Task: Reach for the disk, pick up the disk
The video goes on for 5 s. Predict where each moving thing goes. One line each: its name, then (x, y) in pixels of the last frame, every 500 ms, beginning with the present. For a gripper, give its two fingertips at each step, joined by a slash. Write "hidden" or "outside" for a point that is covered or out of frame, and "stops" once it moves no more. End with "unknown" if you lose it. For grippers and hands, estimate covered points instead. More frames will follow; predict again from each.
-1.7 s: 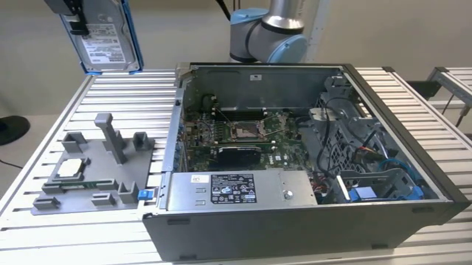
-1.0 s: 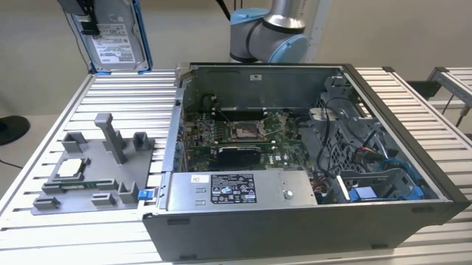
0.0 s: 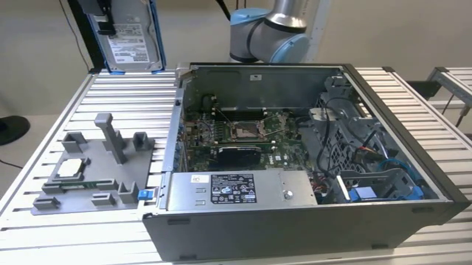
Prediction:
hard disk in blue caddy: (126, 30) (134, 30) (142, 30) (148, 30) (156, 30) (162, 30) (169, 30) (177, 30) (183, 30) (189, 30) (197, 30)
black robot gripper: (106, 33)/(111, 27) (114, 33)/(119, 27) (122, 33)/(127, 27) (130, 33)/(134, 27) (138, 33)/(142, 27) (145, 33)/(148, 27) (153, 33)/(155, 27) (160, 33)/(163, 27) (166, 33)/(169, 27) (173, 33)/(175, 27) (181, 33)/(183, 27)

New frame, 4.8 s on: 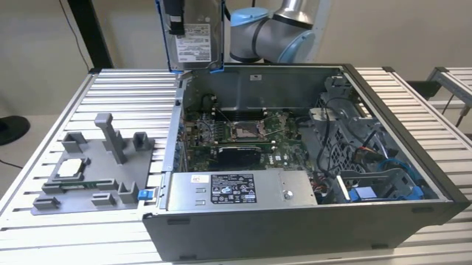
hard disk in blue caddy: (193, 30) (202, 30) (212, 30) (221, 30) (230, 30) (238, 30) (246, 30) (252, 30) (257, 30) (260, 30) (261, 30)
black robot gripper: (177, 33)/(179, 27) (187, 33)/(188, 27) (196, 33)/(198, 27) (206, 33)/(207, 27) (215, 33)/(215, 27) (223, 33)/(224, 27) (232, 33)/(232, 27) (238, 33)/(238, 27) (243, 33)/(243, 27) (246, 33)/(245, 27) (247, 33)/(246, 27)

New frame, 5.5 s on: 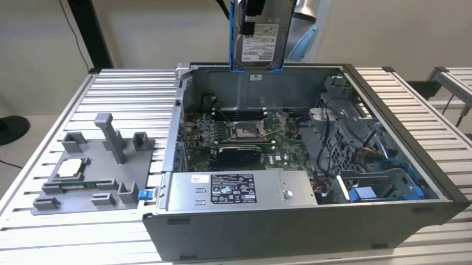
hard disk in blue caddy: (261, 30) (268, 30) (276, 30) (285, 30) (293, 30) (301, 30) (308, 30) (315, 30) (318, 30) (320, 30) (322, 31)
black robot gripper: (247, 33)/(246, 27) (254, 33)/(253, 27) (262, 33)/(261, 27) (272, 33)/(271, 27) (281, 33)/(279, 27) (288, 33)/(286, 27) (296, 33)/(293, 27) (302, 33)/(300, 27) (306, 33)/(303, 27) (308, 34)/(305, 28) (310, 34)/(307, 28)

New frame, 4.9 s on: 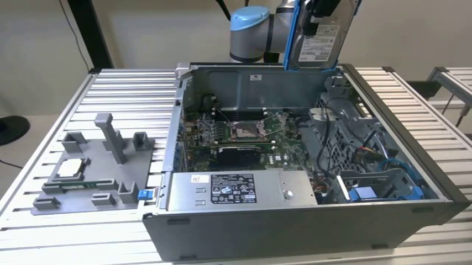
hard disk in blue caddy: (322, 30) (324, 32) (326, 35) (328, 37) (330, 39) (332, 42) (334, 44) (336, 47) (337, 48) stops
black robot gripper: (310, 34)/(307, 28) (312, 36)/(309, 30) (313, 38)/(310, 32) (315, 40)/(312, 34) (317, 42)/(314, 36) (319, 45)/(316, 39) (321, 47)/(318, 41) (323, 50)/(320, 44) (324, 51)/(321, 45) (326, 53)/(322, 47) (327, 54)/(323, 48)

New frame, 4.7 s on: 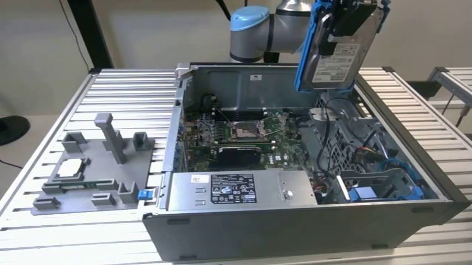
hard disk in blue caddy: (339, 50) (339, 51) (340, 53) (341, 54) (342, 56) (345, 59) (351, 64) (357, 70) (363, 75) (371, 82) (380, 89)
black robot gripper: (326, 54)/(322, 47) (327, 55)/(323, 48) (328, 56)/(325, 49) (329, 57)/(326, 51) (330, 59)/(326, 52) (333, 62)/(329, 55) (339, 67)/(335, 61) (345, 73)/(341, 66) (351, 79)/(347, 71) (359, 85)/(353, 78) (366, 93)/(361, 85)

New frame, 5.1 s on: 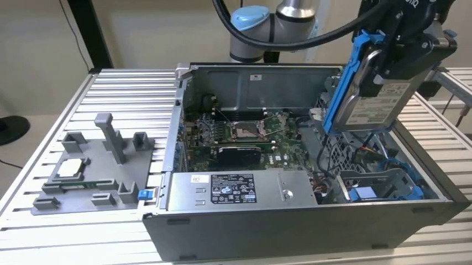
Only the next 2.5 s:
hard disk in blue caddy: (381, 91) (391, 99) (399, 106) (404, 110) (408, 115) (413, 119)
black robot gripper: (368, 95)/(363, 87) (379, 105)/(373, 96) (387, 112)/(380, 103) (393, 117)/(385, 108) (398, 122)/(390, 112) (403, 126)/(396, 117)

